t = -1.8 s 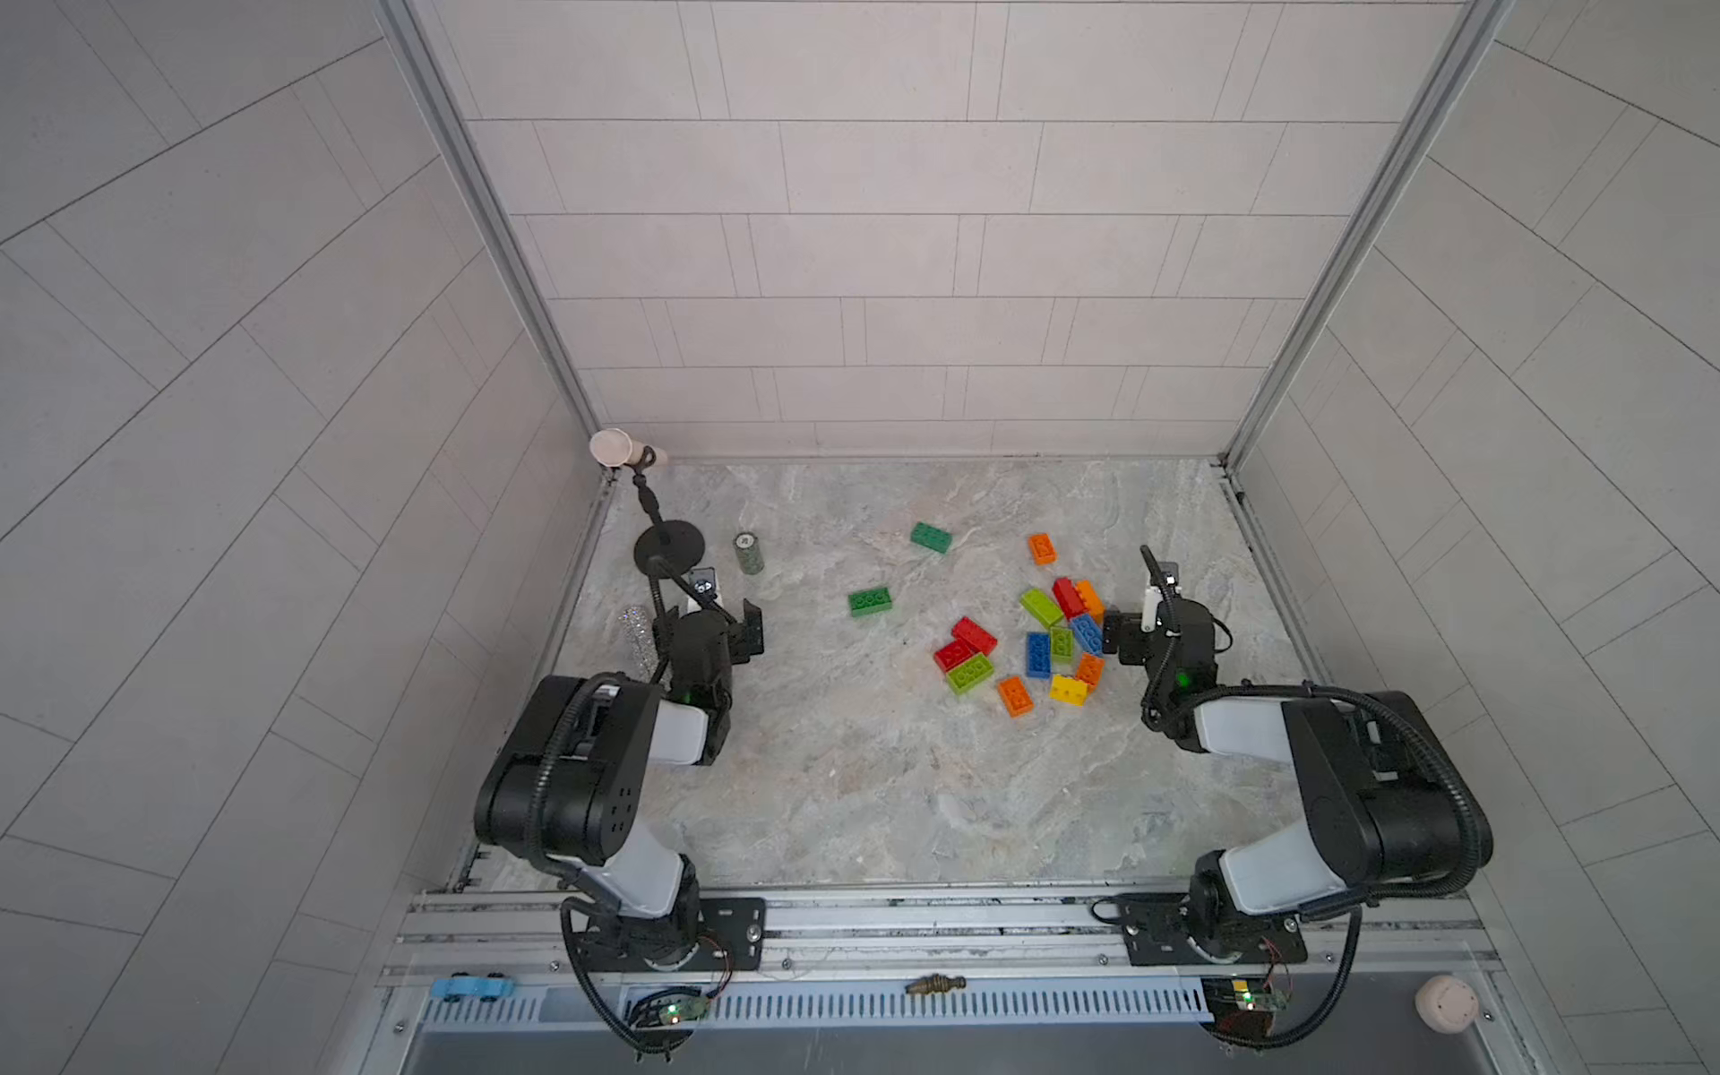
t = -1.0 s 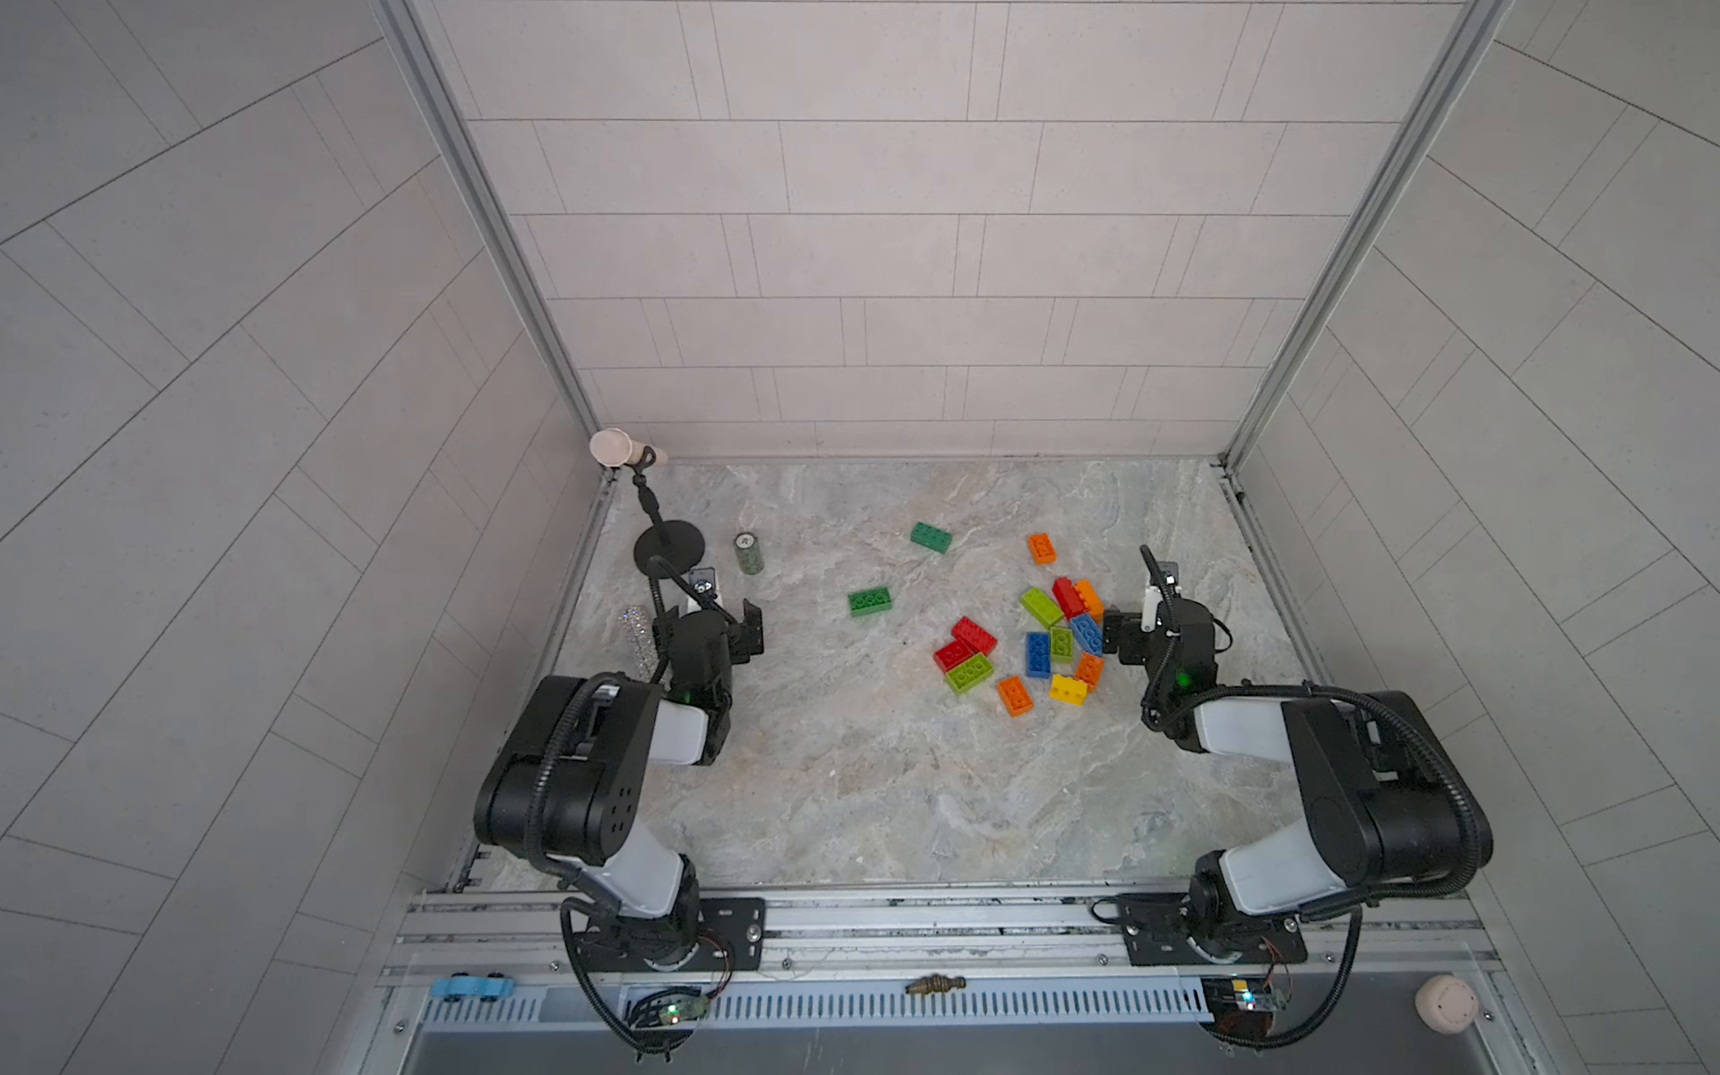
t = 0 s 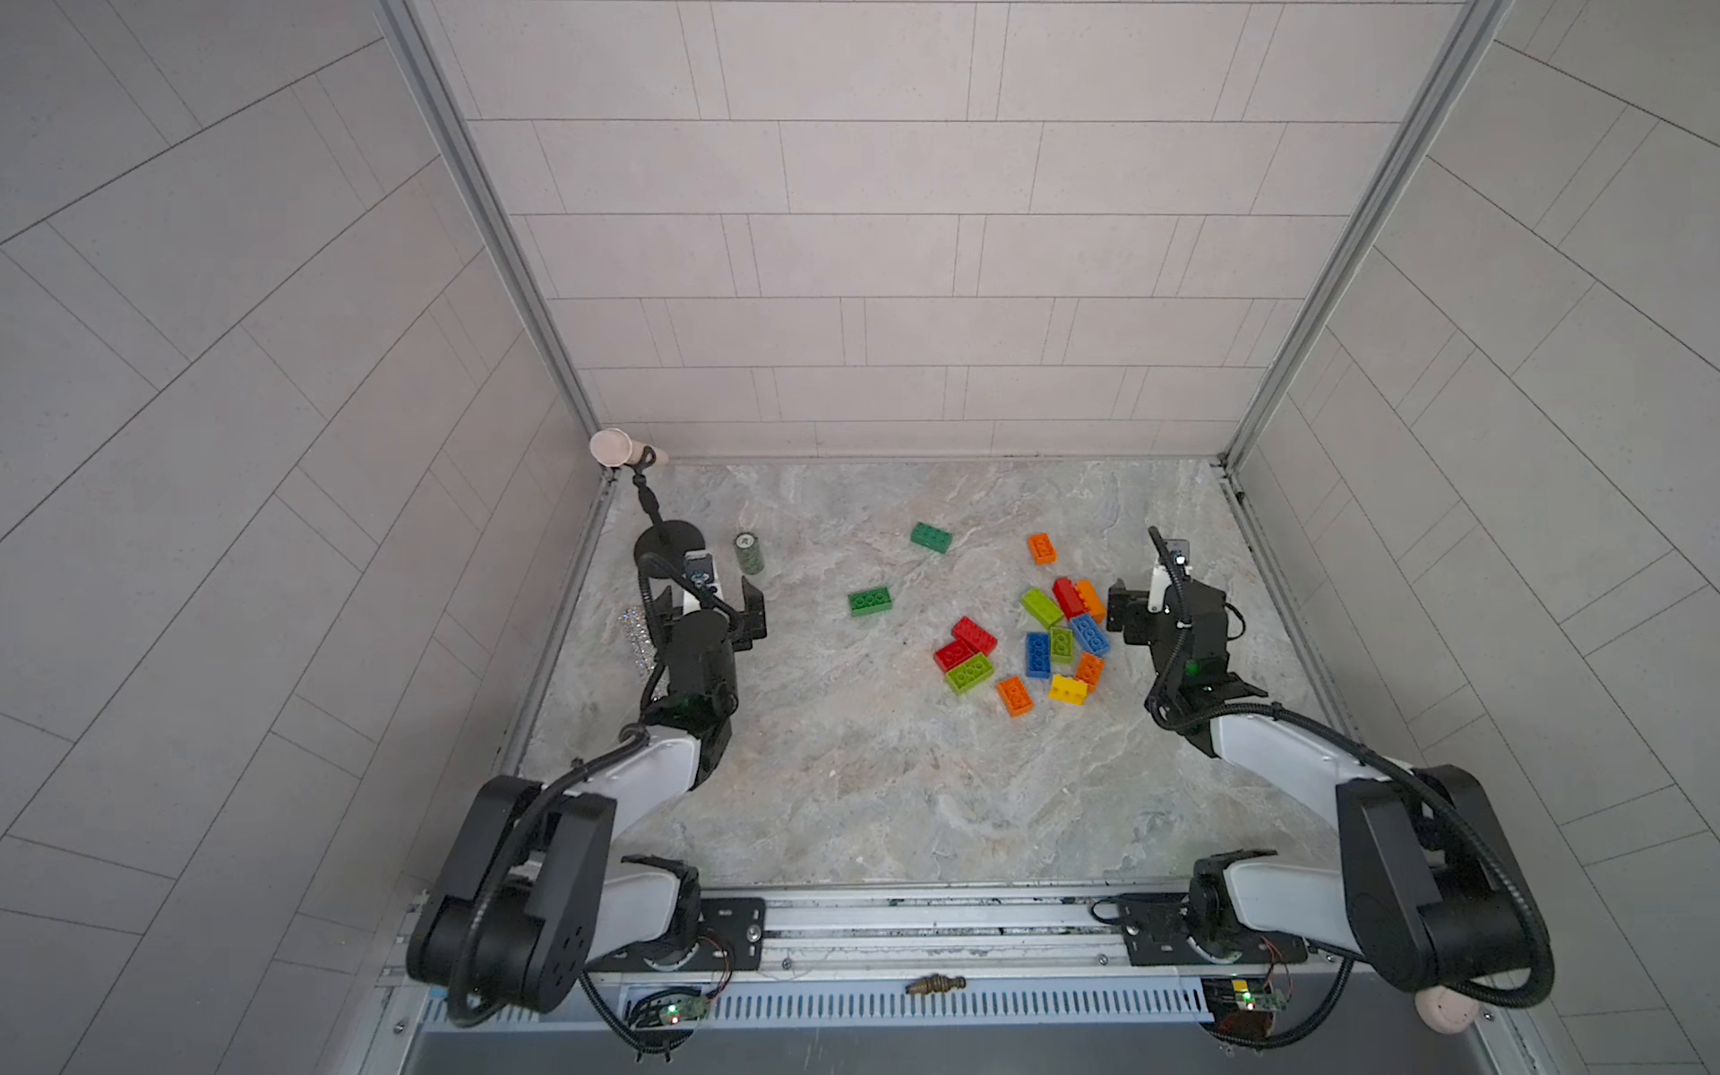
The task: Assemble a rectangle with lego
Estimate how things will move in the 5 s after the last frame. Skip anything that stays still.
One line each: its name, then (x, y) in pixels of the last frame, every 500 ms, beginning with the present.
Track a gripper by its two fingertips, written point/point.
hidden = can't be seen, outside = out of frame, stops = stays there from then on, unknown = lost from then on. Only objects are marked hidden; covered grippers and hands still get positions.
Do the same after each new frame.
orange lego brick: (1013, 696) (1013, 696) (1013, 696) (1013, 696) (1013, 696) (1008, 697) (988, 696) (989, 706) (979, 699) (969, 692) (959, 684)
left gripper: (739, 583)/(758, 589) (722, 554)/(742, 564) (786, 601)/(804, 605) (844, 644)/(862, 644) (855, 654)/(865, 665) (877, 696)/(890, 705) (933, 724)/(965, 714) (953, 705)/(983, 699) (957, 684)/(996, 716) (951, 679)/(989, 709) (945, 675)/(980, 701)
right gripper: (1113, 597)/(1110, 626) (1155, 595)/(1144, 626) (1086, 625)/(1082, 654) (1016, 669)/(1024, 694) (1002, 689)/(1020, 708) (993, 690)/(1017, 703) (975, 683)/(1001, 696) (973, 690)/(997, 706) (963, 681)/(990, 697) stops

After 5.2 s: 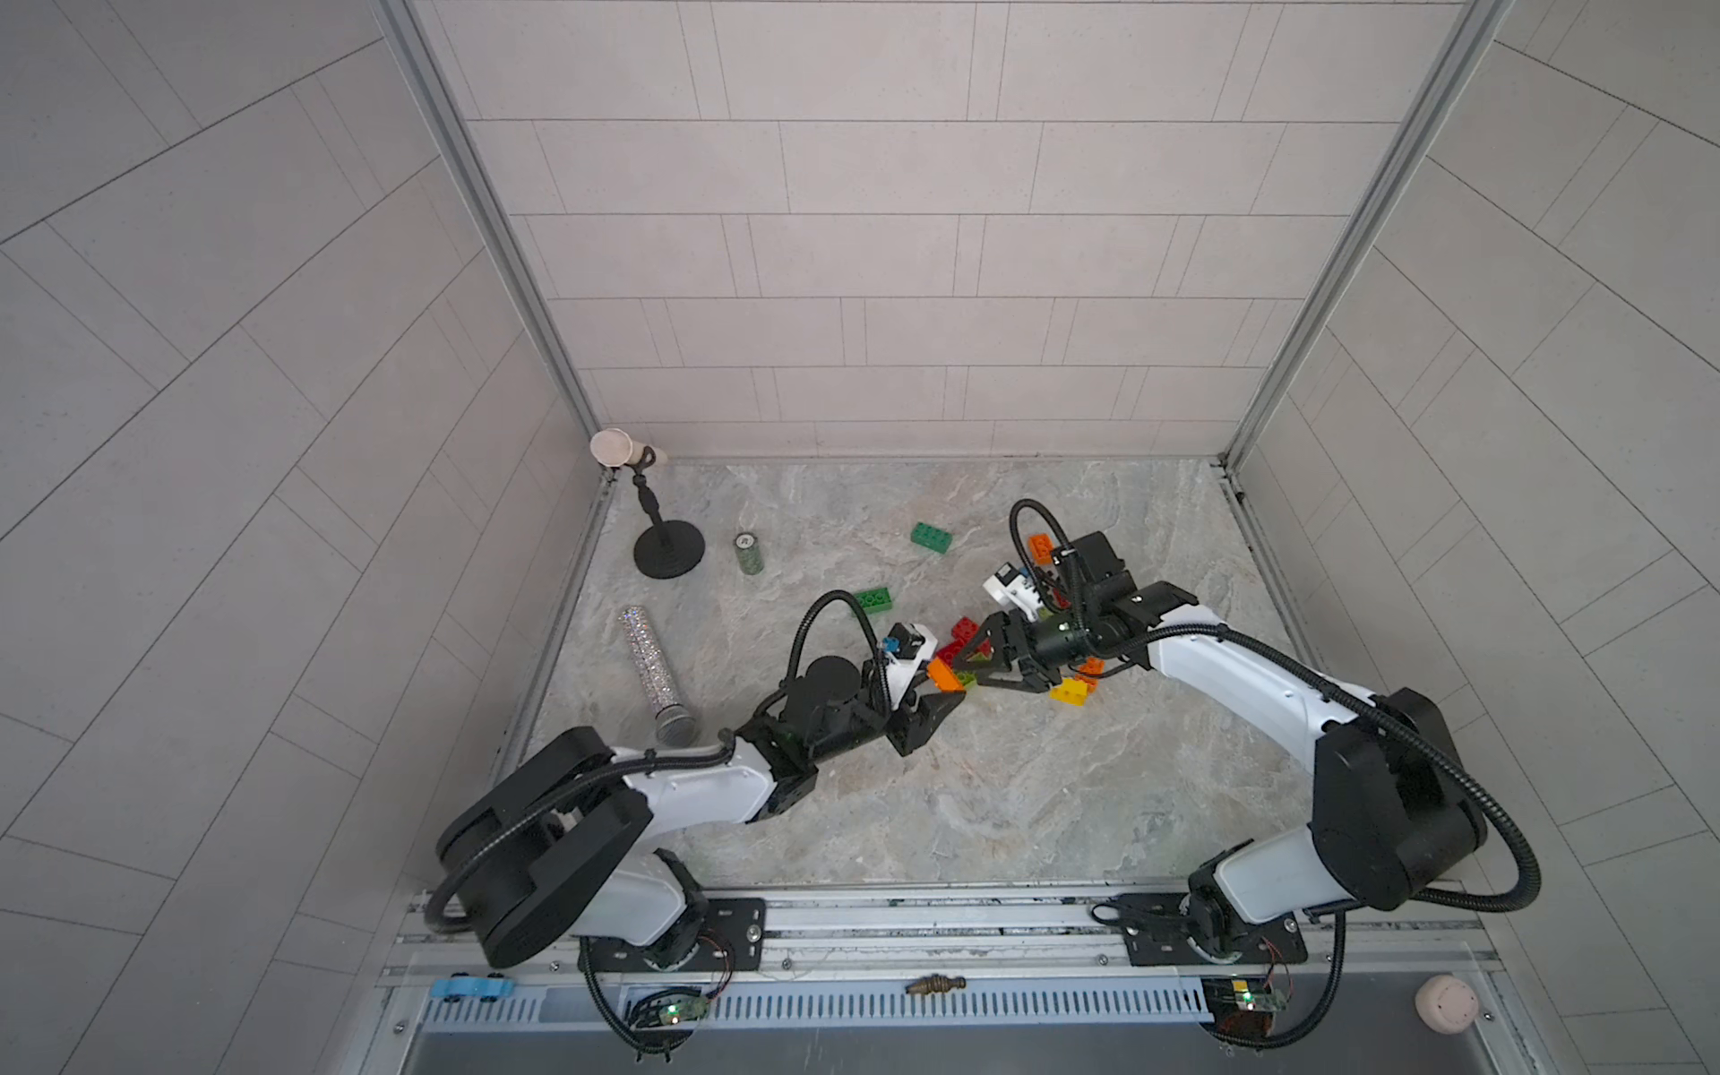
orange lego brick: (943, 675) hidden hidden hidden hidden (844, 693) stops
yellow lego brick: (1072, 691) (1072, 691) (1072, 691) (1072, 692) (1070, 695) (1060, 708) hidden (1078, 715) (1055, 727) (1045, 734) (1038, 732)
left gripper: (935, 666)/(965, 693) (869, 689)/(888, 705) (844, 696)/(861, 709) (839, 694)/(861, 708) (835, 688)/(862, 704) (835, 681)/(867, 694) (836, 682)/(868, 696) (828, 680)/(851, 691) (823, 678)/(844, 687) stops
right gripper: (957, 664)/(978, 683) (1011, 648)/(1023, 667) (1044, 654)/(1055, 675) (1053, 671)/(1072, 687) (1046, 685)/(1076, 689) (1029, 719)/(1061, 719) (1009, 743)/(1036, 748) (1025, 742)/(1050, 750) (1008, 757)/(1032, 763) (1042, 732)/(1077, 736) (1031, 735)/(1061, 733)

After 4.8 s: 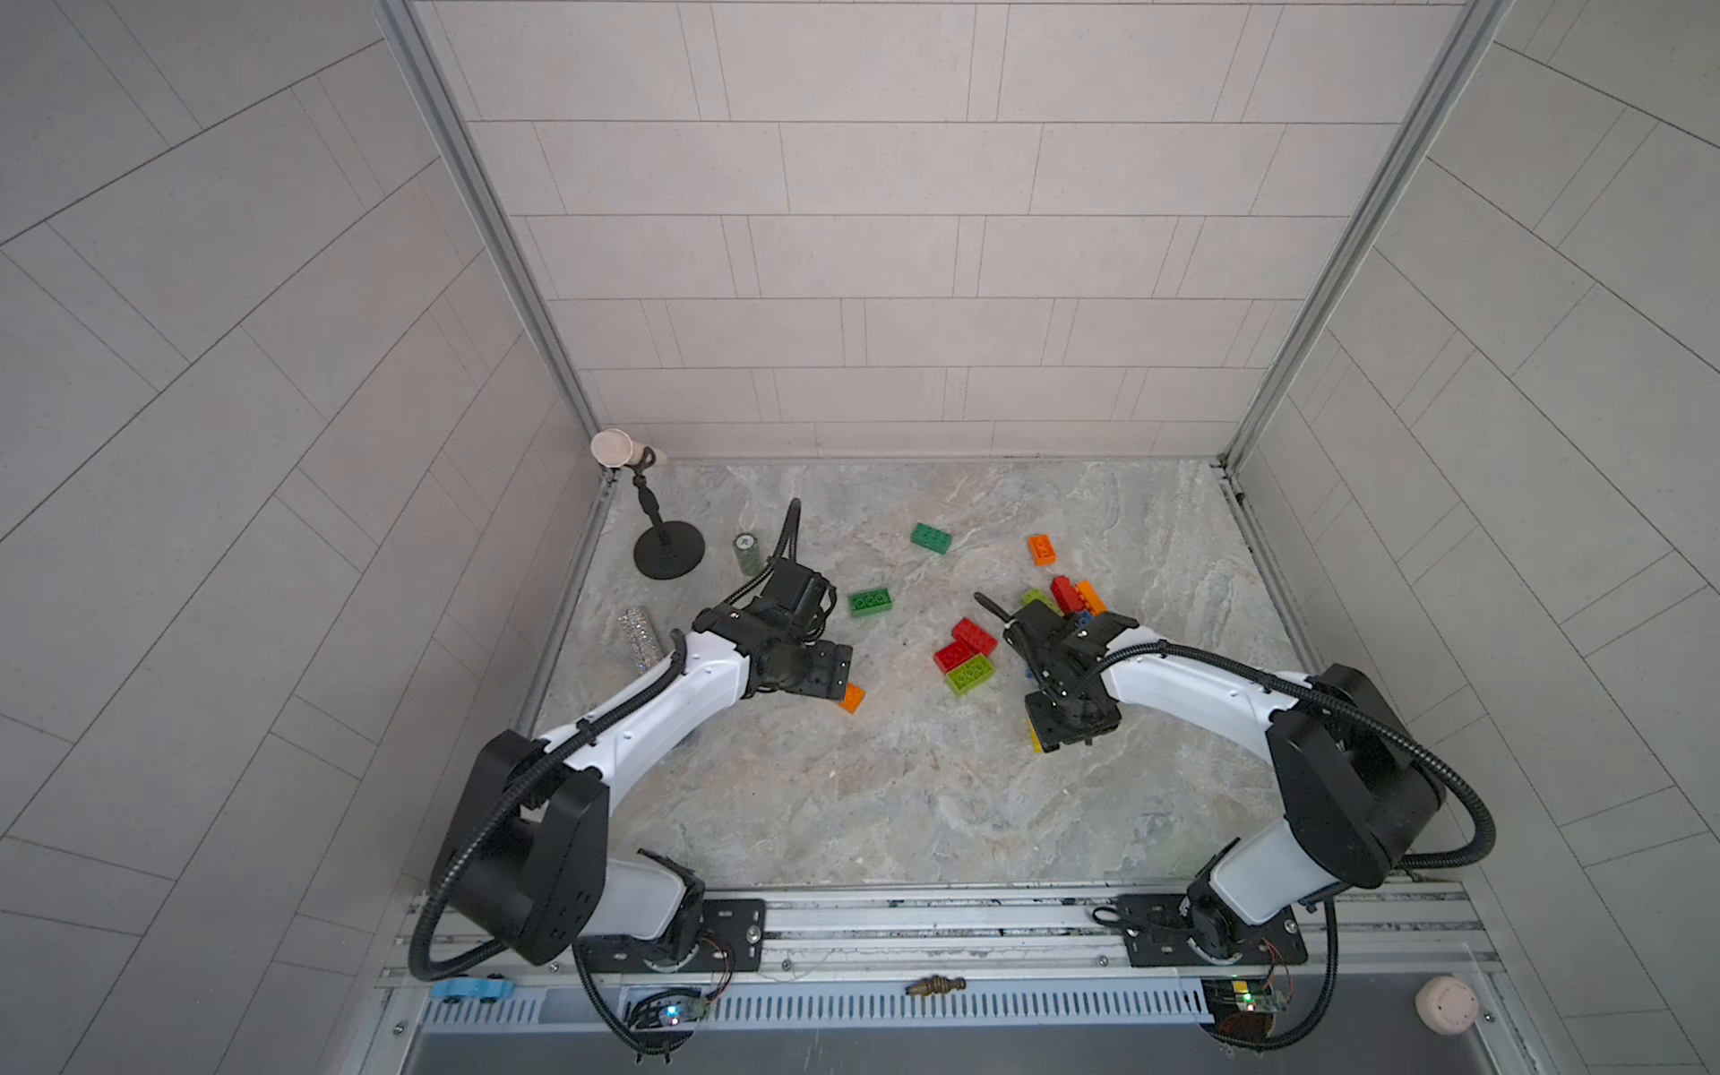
left gripper: (825, 680)/(844, 688) (817, 666)/(833, 675) (809, 661)/(825, 669) (814, 664)/(830, 672) (844, 675)/(865, 680) (795, 656)/(813, 666) (747, 637)/(761, 653) stops
right gripper: (1037, 736)/(1067, 736) (1024, 734)/(1053, 728) (1016, 731)/(1051, 728) (970, 742)/(1000, 736) (962, 744)/(992, 736) (923, 751)/(954, 740) (884, 758)/(916, 744) (874, 758)/(906, 746) (866, 758)/(899, 747) stops

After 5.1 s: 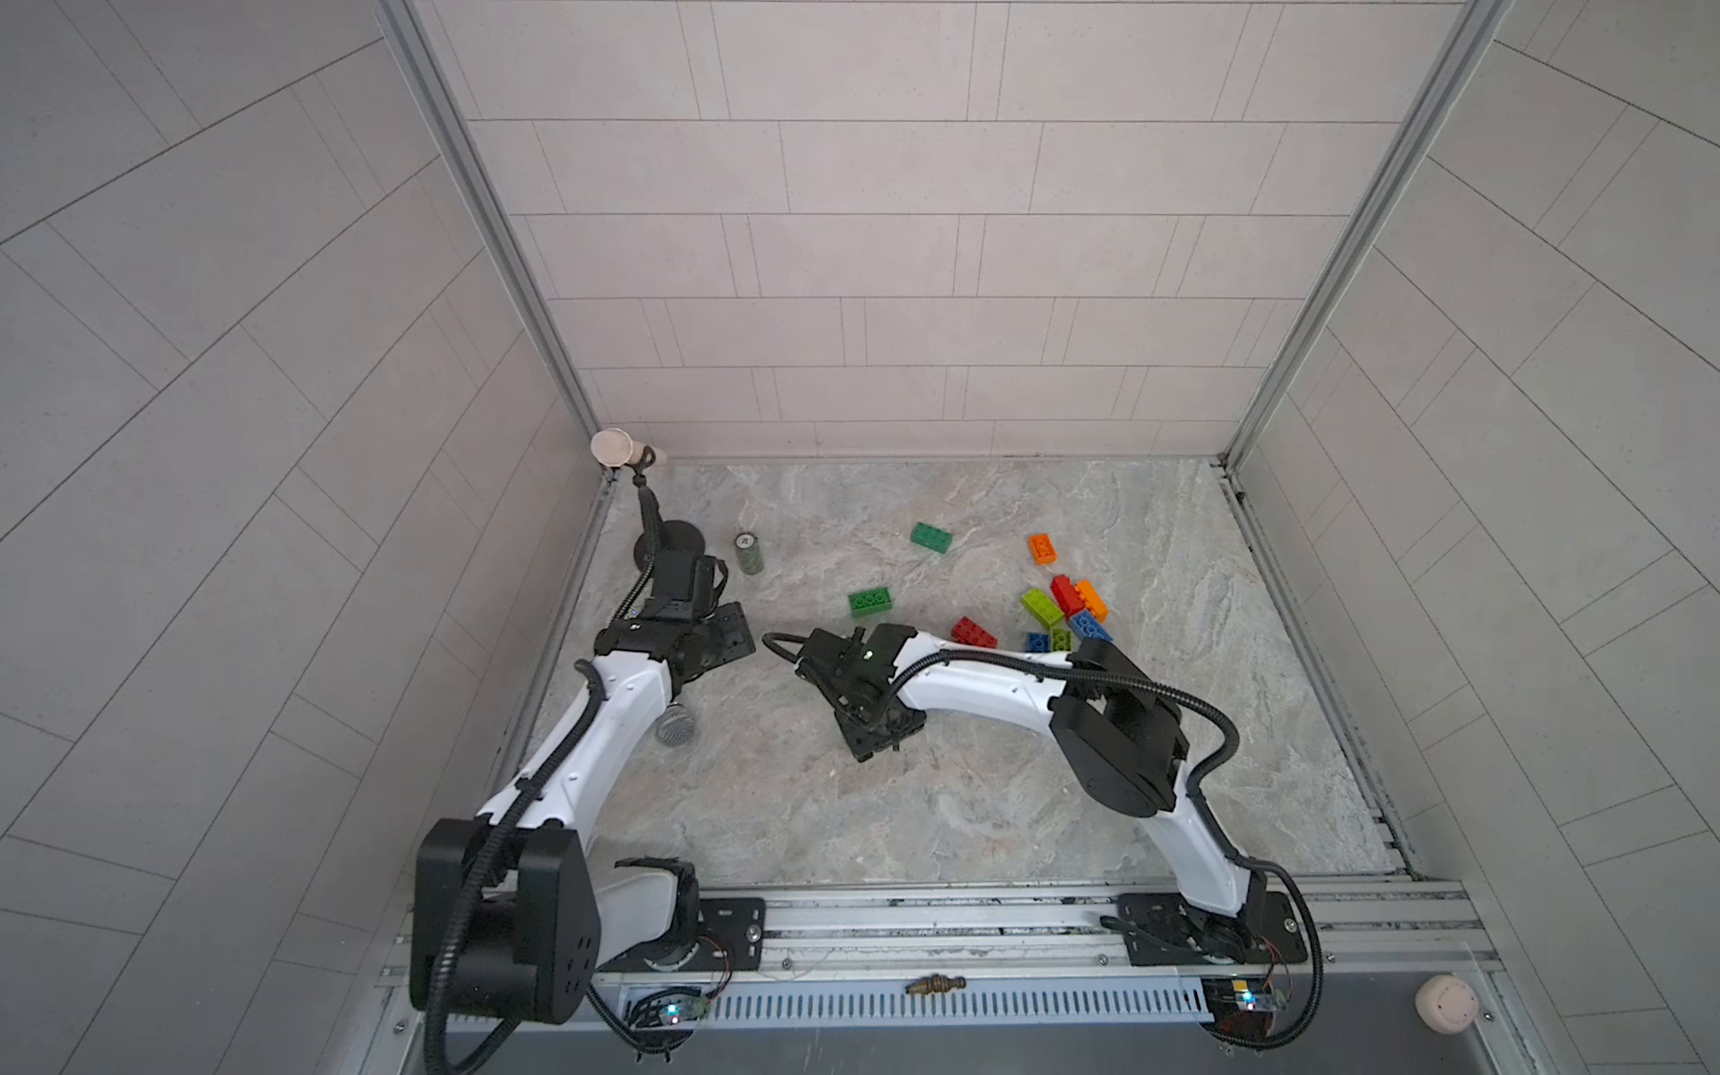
lime green lego brick: hidden hidden hidden (963, 670) (953, 674) (943, 677) hidden hidden (985, 627) (970, 629) (962, 637)
left gripper: (736, 629)/(750, 645) (791, 638)/(798, 664) (846, 648)/(846, 683) (888, 655)/(883, 698) (882, 648)/(877, 693) (876, 642)/(871, 688) (857, 638)/(852, 684) (858, 641)/(869, 657) (918, 649)/(952, 642) (949, 634)/(983, 640) (953, 634)/(982, 648)
right gripper: (860, 752)/(892, 742) (888, 728)/(920, 717) (916, 703)/(948, 692) (942, 685)/(974, 675) (960, 699)/(992, 689) (978, 712)/(1010, 704) (940, 697)/(972, 687) (950, 648)/(978, 653) (962, 610)/(989, 629) (957, 613)/(990, 635) (1004, 615)/(1032, 639)

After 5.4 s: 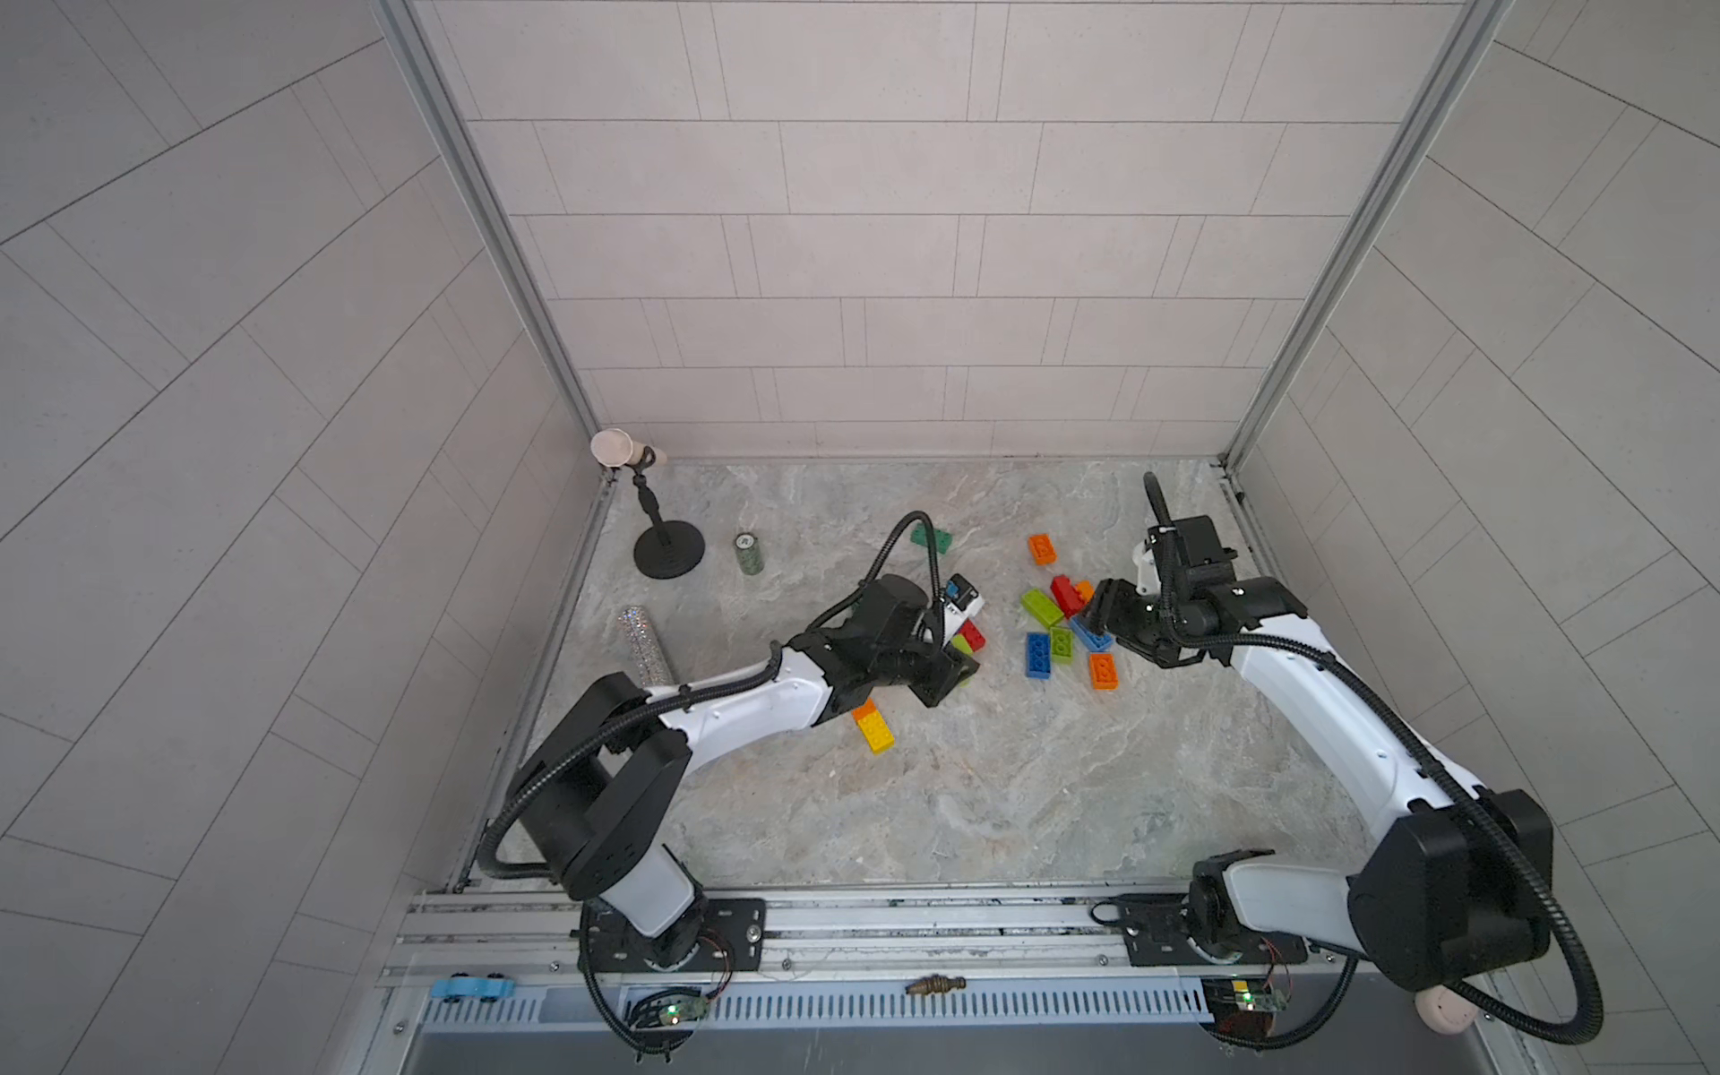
lime green lego brick: (957, 650) (943, 742) (945, 740) (946, 739) (946, 739) (939, 732) (922, 713) (904, 699) (883, 703) stops
left gripper: (951, 653)/(976, 666) (940, 726)/(961, 739) (921, 728)/(942, 735) (873, 695)/(890, 709) (820, 657)/(831, 681) (787, 639)/(795, 670) (787, 651)/(795, 684) stops
right gripper: (1086, 615)/(1102, 637) (1096, 634)/(1110, 656) (1062, 667)/(1073, 689) (1009, 697)/(1029, 711) (953, 725)/(984, 730) (913, 735)/(950, 733) (897, 718)/(935, 711) (879, 704)/(916, 692) (859, 706)/(894, 690) stops

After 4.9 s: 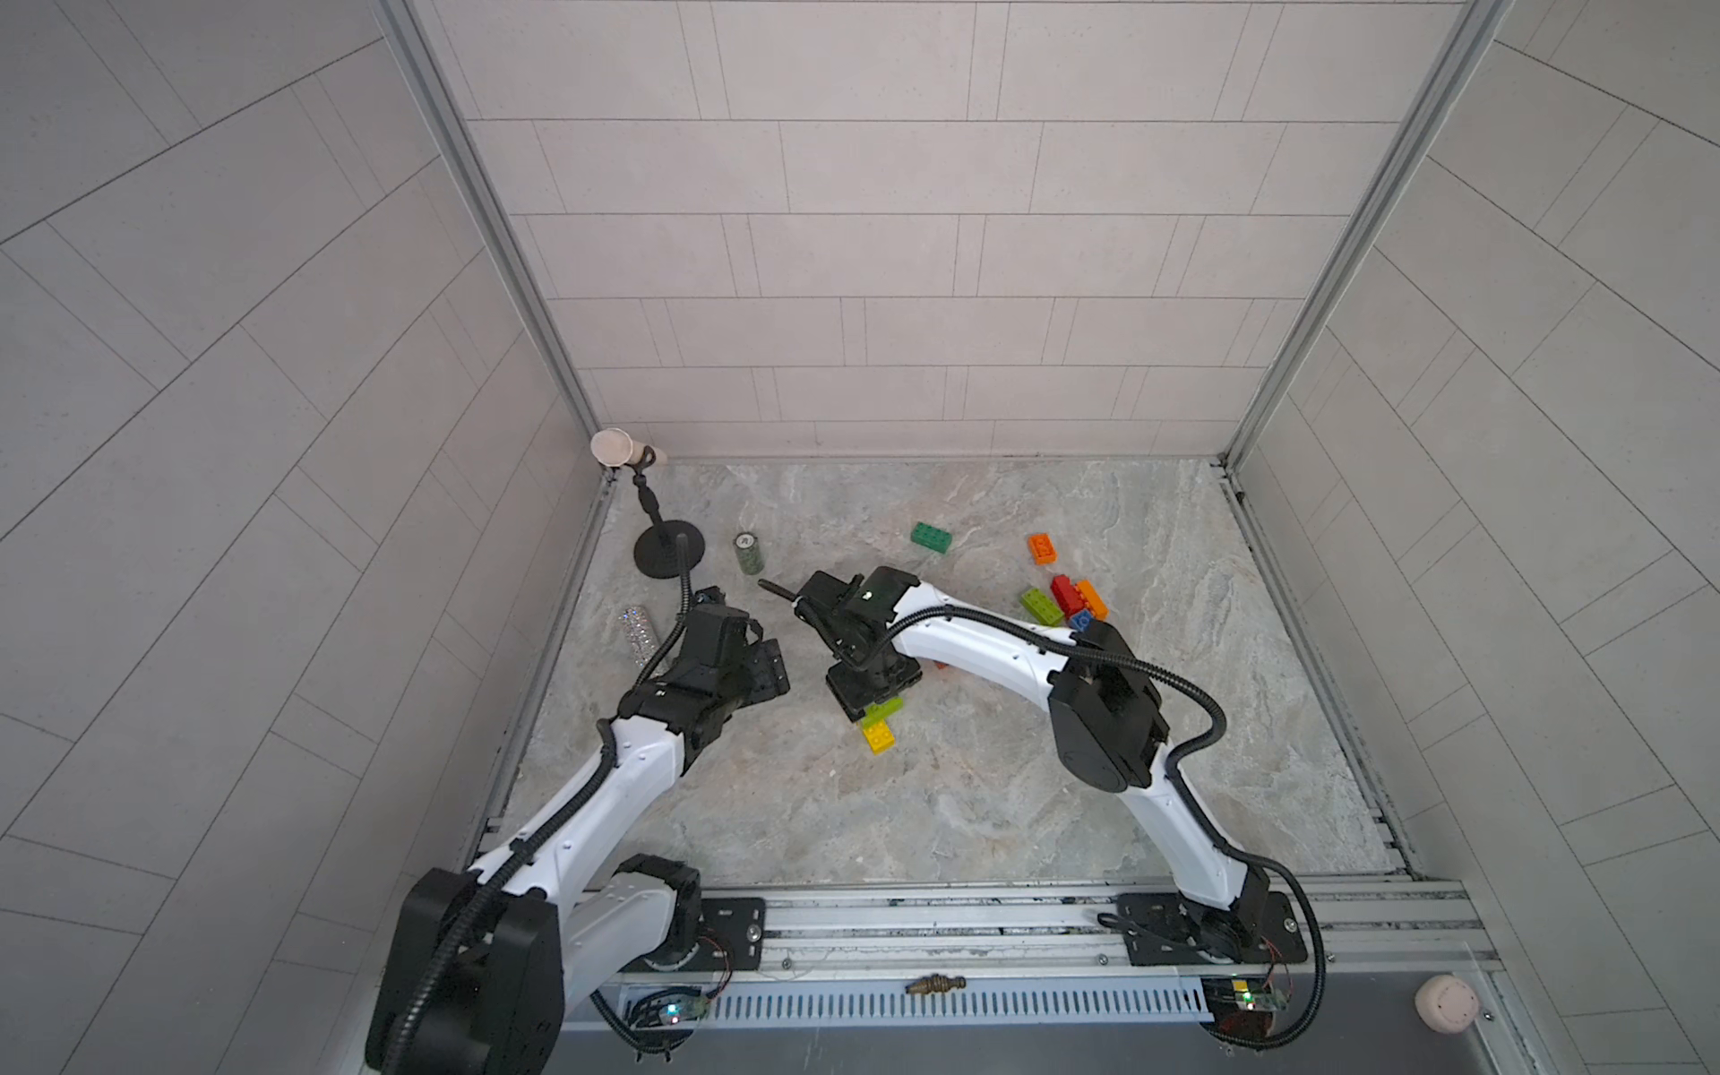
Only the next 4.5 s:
yellow lego brick: (876, 731) (876, 731) (878, 731) (879, 731) (879, 731) (886, 728) (897, 726) (900, 726) (904, 728) (911, 737)
right gripper: (857, 712)/(892, 696) (857, 712)/(892, 696) (857, 714)/(892, 698) (857, 715)/(892, 699) (857, 717)/(892, 699) (864, 718)/(899, 699) (876, 718)/(910, 700) (879, 718)/(914, 701) (883, 722)/(918, 703) (888, 728)/(925, 711)

